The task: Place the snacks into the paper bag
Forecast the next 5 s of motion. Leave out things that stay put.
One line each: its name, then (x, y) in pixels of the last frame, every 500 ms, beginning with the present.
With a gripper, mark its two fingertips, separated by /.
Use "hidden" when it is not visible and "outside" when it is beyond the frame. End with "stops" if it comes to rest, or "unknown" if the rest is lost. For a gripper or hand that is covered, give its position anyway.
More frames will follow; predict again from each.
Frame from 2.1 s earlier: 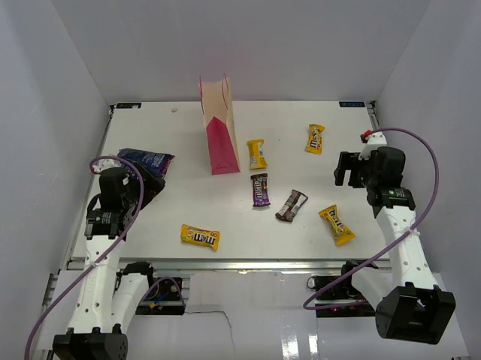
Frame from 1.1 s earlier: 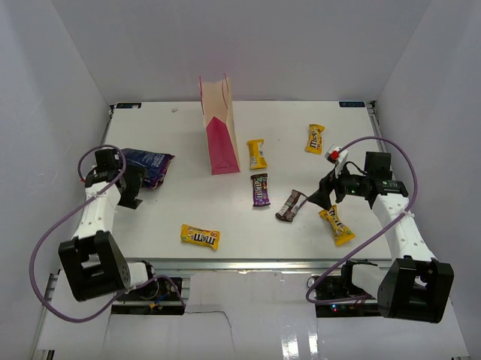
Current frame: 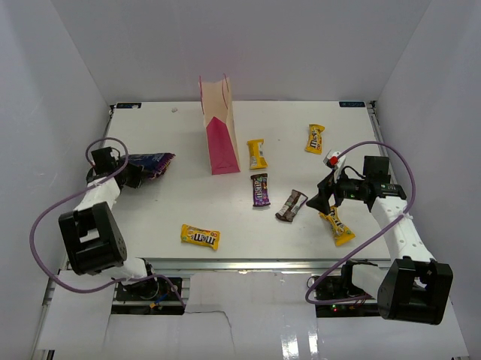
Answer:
large purple snack bag: (145, 166) (141, 144) (137, 122) (153, 94) (200, 60) (218, 58) (212, 52) (216, 62) (219, 80) (219, 87) (222, 95)
robot's left gripper: (151, 172)/(151, 172) (151, 153)/(151, 153) (143, 117)/(143, 117) (161, 68)/(161, 68) (212, 30)/(212, 30) (229, 26)/(229, 26) (219, 18)/(219, 18) (225, 30)/(225, 30) (226, 57)/(226, 57) (226, 65)/(226, 65) (229, 69)/(229, 61)

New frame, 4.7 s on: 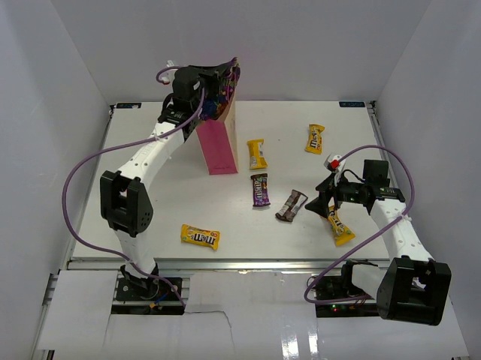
large purple snack bag: (219, 92) (225, 97) (225, 109) (225, 113) (225, 113) (225, 113) (225, 113) (225, 113) (225, 113) hidden hidden
brown candy packet: (292, 205) (292, 205) (292, 205) (292, 205) (292, 205) (292, 202) (291, 178) (266, 114) (218, 68) hidden hidden
robot's left gripper: (226, 68)/(226, 65) (230, 72)/(231, 60) (222, 56)/(222, 40) (185, 107)/(203, 95) (167, 200)/(181, 184) (171, 218)/(183, 198) (177, 229)/(190, 210) (179, 232)/(192, 213) (181, 231)/(194, 212) (182, 231)/(195, 213) (184, 237)/(195, 216)
robot's right gripper: (305, 205)/(315, 188) (305, 205)/(315, 188) (305, 205)/(315, 188) (304, 196)/(321, 191) (290, 209)/(308, 212) (292, 208)/(295, 209) (297, 191)/(299, 191) (274, 122)/(275, 119) (219, 70)/(221, 68) (219, 87)/(222, 85) (217, 101)/(227, 90)

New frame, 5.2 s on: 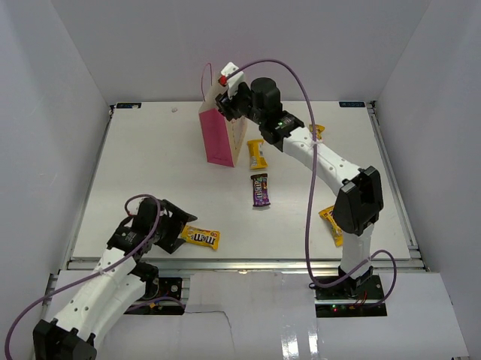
yellow M&M's packet: (200, 237) (200, 237) (199, 201) (199, 123) (208, 82) (219, 95) (228, 106) hidden hidden hidden hidden
yellow M&M's packet: (337, 225) (337, 225) (337, 225) (337, 225) (337, 225) (337, 225) (337, 225) (335, 222) (331, 218) (280, 172) (222, 94)
robot's left gripper: (184, 240)/(195, 218) (187, 245)/(196, 230) (194, 223)/(195, 222) (191, 111)/(193, 110) (208, 77)/(209, 77) (212, 79)/(224, 80) (200, 81)/(225, 84) (177, 170)/(198, 168) (177, 185)/(197, 180) (179, 190)/(197, 185) (180, 194)/(197, 189)
robot's right gripper: (218, 102)/(228, 91) (261, 154)/(272, 135) (289, 175)/(302, 160) (299, 178)/(313, 164) (304, 181)/(319, 168) (305, 185)/(320, 173) (313, 189)/(330, 181) (329, 221)/(339, 212) (333, 225)/(334, 223) (296, 169)/(296, 168) (216, 90)/(217, 89)

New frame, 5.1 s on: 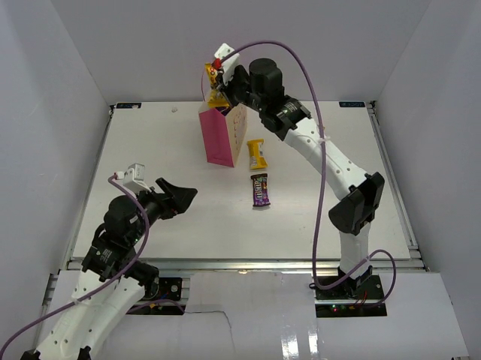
yellow M&M's packet: (216, 85) (226, 103) (228, 112) stops
purple M&M's packet: (260, 190) (260, 190) (260, 190) (260, 190) (255, 173) (243, 133) (230, 93) (226, 85) (223, 97) (222, 103) (222, 103)
robot's left gripper: (179, 194)/(196, 189) (182, 196)/(199, 191) (198, 191)/(214, 187) (236, 195)/(254, 192) (251, 184)/(266, 183) (259, 185)/(262, 185) (240, 100)/(242, 101) (220, 65)/(223, 66) (207, 76)/(227, 79) (191, 105)/(219, 108) (173, 175)/(195, 172)
robot's right gripper: (215, 85)/(216, 84) (213, 74)/(228, 65) (215, 88)/(231, 67) (309, 186)/(323, 176) (317, 195)/(332, 185) (317, 195)/(331, 186) (316, 193)/(330, 185) (315, 193)/(329, 184) (317, 185)/(330, 179) (321, 127)/(338, 128) (309, 133)/(322, 133)

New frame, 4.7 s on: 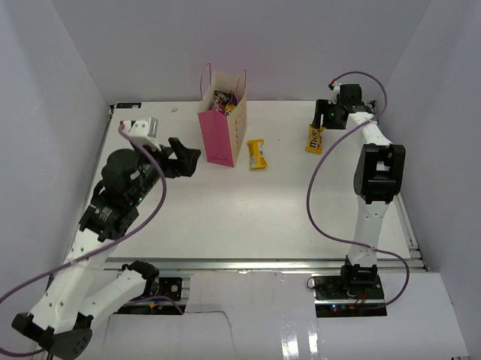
yellow M&M's packet: (315, 139) (314, 139) (311, 150) (298, 183) (288, 199) (285, 201) (283, 202) (275, 199) (232, 124) (219, 100) (221, 106)
robot's left gripper: (173, 148)/(199, 149) (183, 178)/(203, 173) (220, 187)/(235, 179) (253, 195)/(269, 189) (270, 198)/(284, 193) (276, 197)/(284, 194) (278, 194)/(285, 189) (277, 192)/(280, 190) (228, 116)/(232, 115) (213, 67)/(218, 66) (213, 76)/(232, 74)
robot's right gripper: (312, 126)/(328, 126) (313, 136)/(322, 135) (314, 144)/(315, 144) (292, 185)/(292, 185) (282, 196)/(282, 196) (280, 198)/(281, 197) (280, 199)/(280, 198) (280, 202)/(281, 195) (297, 184)/(299, 173) (296, 183)/(299, 173) (274, 173)/(283, 165)

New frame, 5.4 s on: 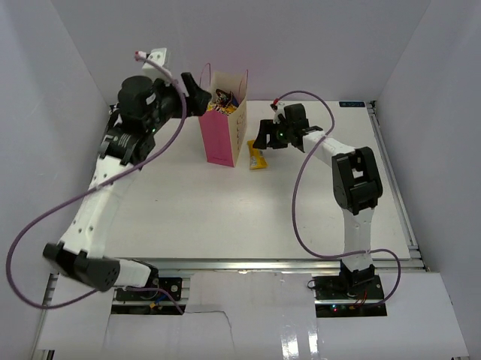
yellow packet with white label: (257, 154) (256, 155) (269, 184) (270, 204) (271, 207) (262, 199) (250, 188) (228, 126) (222, 68) (233, 92) (238, 105)
robot's left gripper: (186, 94)/(210, 94) (178, 165)/(199, 161) (220, 189)/(234, 179) (250, 195)/(264, 188) (259, 193)/(264, 190) (263, 194)/(265, 193) (250, 181)/(252, 181) (215, 89)/(218, 89) (213, 55)/(216, 55) (220, 68)/(236, 65) (190, 79)/(215, 79)
robot's right gripper: (254, 146)/(267, 145) (255, 150)/(262, 150) (266, 178)/(268, 178) (263, 195)/(264, 194) (263, 198)/(264, 196) (264, 200)/(265, 196) (265, 195)/(268, 186) (289, 167)/(293, 157) (294, 176)/(298, 167) (295, 177)/(300, 169) (301, 181)/(313, 169)

